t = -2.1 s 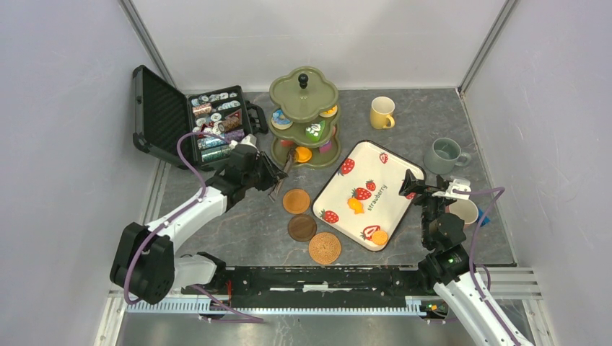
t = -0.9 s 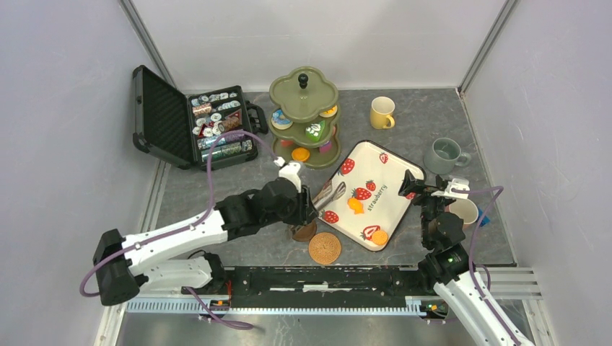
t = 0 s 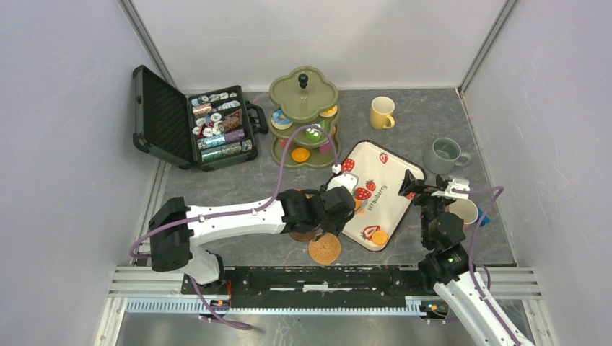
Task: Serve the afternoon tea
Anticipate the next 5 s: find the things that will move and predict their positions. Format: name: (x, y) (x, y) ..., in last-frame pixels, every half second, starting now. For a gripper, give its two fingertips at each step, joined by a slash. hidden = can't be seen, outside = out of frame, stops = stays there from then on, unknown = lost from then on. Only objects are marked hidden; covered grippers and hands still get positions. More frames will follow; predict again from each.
metal tongs: (344, 214) (346, 222) (344, 224) (345, 221) (346, 217) (349, 208) (353, 208) (353, 210) (350, 209) (348, 207) (347, 199)
orange fish-shaped biscuit: (356, 205) hidden hidden hidden hidden (365, 204) (366, 203) hidden hidden (364, 199) (364, 189)
robot's left gripper: (327, 215)/(342, 224) (334, 221)/(348, 231) (334, 224)/(344, 231) (336, 224)/(343, 229) (339, 215)/(345, 219) (340, 206)/(350, 212) (345, 210)/(356, 217) (344, 212)/(355, 219) (341, 208)/(352, 216) stops

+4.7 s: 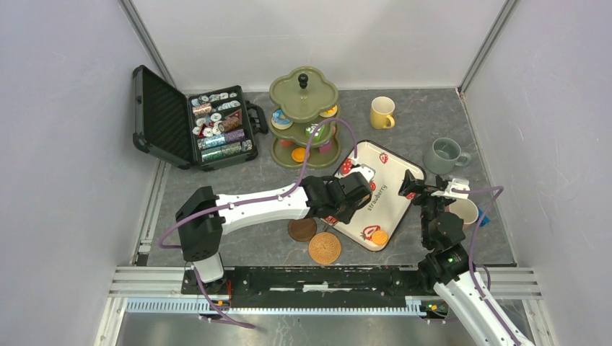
metal tongs: (348, 206) (346, 193) (337, 162) (322, 119) (318, 106) (318, 109) (320, 111) (336, 131) (347, 184) (348, 227) (347, 241)
orange fish-shaped biscuit: (364, 198) (363, 181) (354, 142) (336, 91) (329, 80) (326, 86) (324, 91) hidden (323, 92) stops
robot's left gripper: (341, 209)/(349, 215) (339, 206)/(347, 211) (333, 158)/(341, 163) (311, 115)/(320, 118) (313, 110)/(322, 113) (308, 113)/(321, 117) (310, 111)/(324, 116) (329, 126)/(343, 133) (339, 183)/(350, 194) (341, 227)/(350, 238) (340, 238)/(349, 250)

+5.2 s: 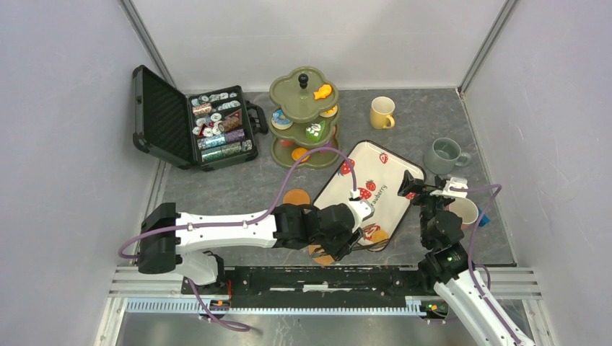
metal tongs: (348, 243) (349, 243) (350, 243) (347, 240) (339, 220) (296, 173) (273, 142) (273, 129) (273, 116) stops
round orange biscuit: (380, 237) (379, 236) (378, 235) (372, 228) (362, 201) (317, 143) (291, 108) (289, 97) (286, 86) stops
robot's left gripper: (340, 239)/(350, 252) (340, 242)/(348, 253) (341, 243)/(349, 253) (340, 239)/(347, 247) (331, 220)/(339, 228) (294, 178)/(304, 183) (249, 125)/(261, 127) (263, 116)/(274, 117) (266, 110)/(277, 112) stops

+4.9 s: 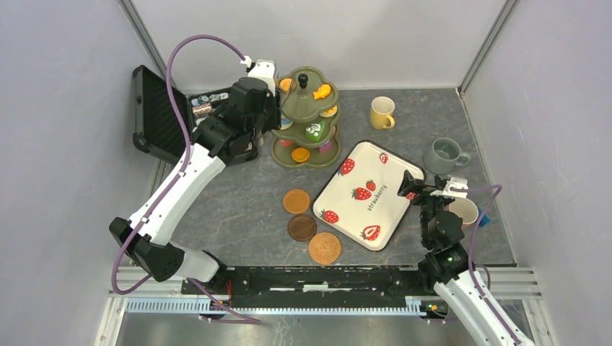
metal tongs: (274, 112) (281, 127) (306, 157) (352, 200) (360, 209) (368, 218) stops
robot's left gripper: (266, 111)/(279, 112) (263, 115)/(276, 117) (300, 162)/(309, 167) (343, 204)/(351, 209) (349, 216)/(358, 220) (355, 221)/(367, 227) (353, 212)/(378, 224) (347, 172)/(372, 184) (291, 150)/(320, 164) (242, 140)/(276, 144) (242, 140)/(276, 144)
robot's right gripper: (406, 170)/(434, 174) (406, 170)/(434, 174) (405, 170)/(433, 175) (405, 170)/(433, 175) (405, 170)/(433, 175) (405, 170)/(433, 175) (402, 169)/(431, 172) (397, 163)/(426, 163) (359, 176)/(384, 167) (316, 184)/(333, 173) (308, 198)/(327, 184)

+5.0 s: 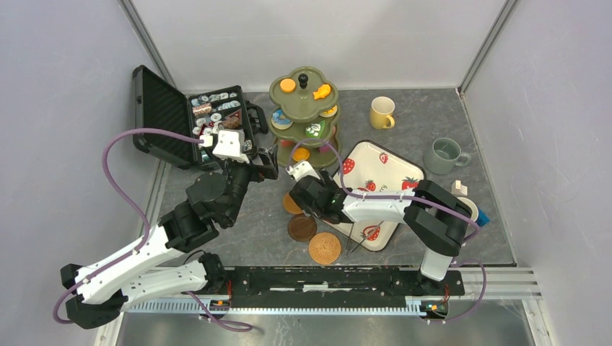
metal tongs: (371, 220) (381, 219) (393, 219) stops
strawberry-print tray: (370, 195) (380, 194) (392, 193) stops
light brown wooden coaster: (296, 201) (296, 201) (296, 201) (296, 201) (295, 201) (291, 199) (280, 190) stops
robot's left gripper: (243, 140)/(276, 144) (244, 141)/(278, 145) (245, 141)/(279, 145) (241, 141)/(275, 145) (236, 140)/(270, 143) (236, 140)/(270, 143) (238, 140)/(272, 144) (230, 143)/(263, 145) (224, 143)/(256, 144) (229, 144)/(262, 145) (238, 143)/(271, 146)
robot's right gripper: (309, 199)/(328, 185) (317, 202)/(337, 190) (332, 199)/(354, 188) (313, 197)/(334, 185) (294, 201)/(306, 193) (284, 188)/(292, 183) (274, 177)/(286, 170) (273, 177)/(287, 167) (312, 165)/(330, 151) (368, 133)/(394, 120) (386, 88)/(412, 75)

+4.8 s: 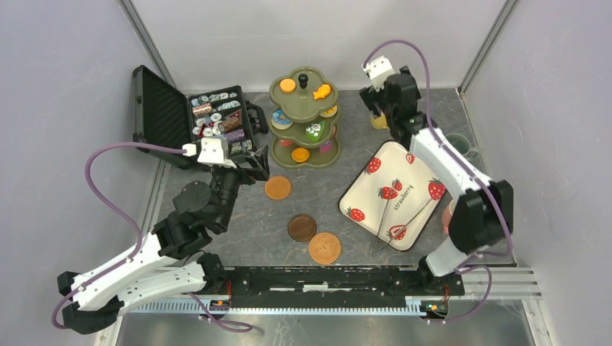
yellow mug: (382, 113) (382, 113) (382, 113) (382, 120) (382, 128) (363, 150) hidden hidden (355, 178) (340, 179) (296, 179)
robot's left gripper: (234, 143)/(268, 145) (242, 144)/(275, 147) (245, 143)/(279, 147) (250, 143)/(283, 148) (262, 143)/(295, 151) (312, 160)/(337, 177) (339, 189)/(360, 204) (346, 192)/(359, 199) (346, 192)/(355, 197) (335, 195)/(339, 197) (285, 180)/(289, 181)
robot's right gripper: (381, 98)/(407, 85) (388, 91)/(412, 79) (383, 101)/(401, 93) (388, 100)/(391, 99) (395, 112)/(395, 112) (376, 150)/(376, 150) (375, 173)/(375, 173) (373, 183)/(373, 183) (372, 178)/(372, 178) (358, 166)/(378, 170) (360, 164)/(384, 162)

